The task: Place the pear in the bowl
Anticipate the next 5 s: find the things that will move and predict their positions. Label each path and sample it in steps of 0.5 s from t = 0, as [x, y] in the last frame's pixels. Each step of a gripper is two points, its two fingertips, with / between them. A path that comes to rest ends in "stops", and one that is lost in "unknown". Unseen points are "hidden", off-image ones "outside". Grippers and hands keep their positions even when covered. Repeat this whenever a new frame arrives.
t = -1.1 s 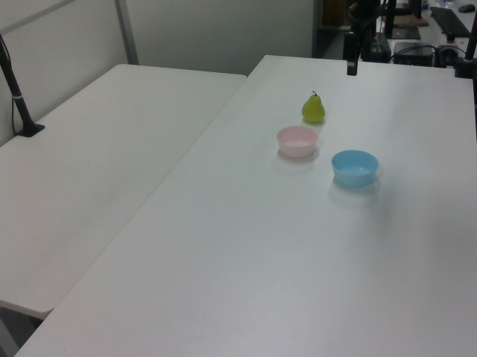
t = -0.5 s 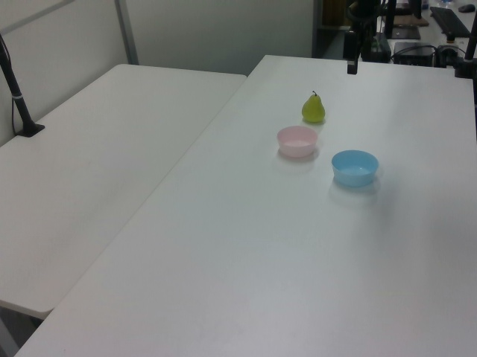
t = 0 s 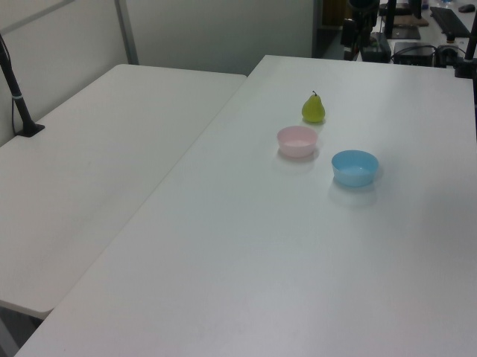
green pear: [313, 109] [313, 109] [313, 109] [313, 109] [312, 109] [309, 103] [309, 92] [310, 92] [302, 110] [298, 128] [298, 138]
gripper: [363, 47]/[348, 59] [339, 60]/[323, 72] [326, 81]/[310, 92] [326, 94]/[311, 107] [322, 105]/[312, 115] [317, 103]/[308, 111] [321, 85]/[312, 94] [319, 90]/[311, 100] [310, 106]/[302, 117] [303, 125]/[296, 135] [303, 124]/[292, 140]

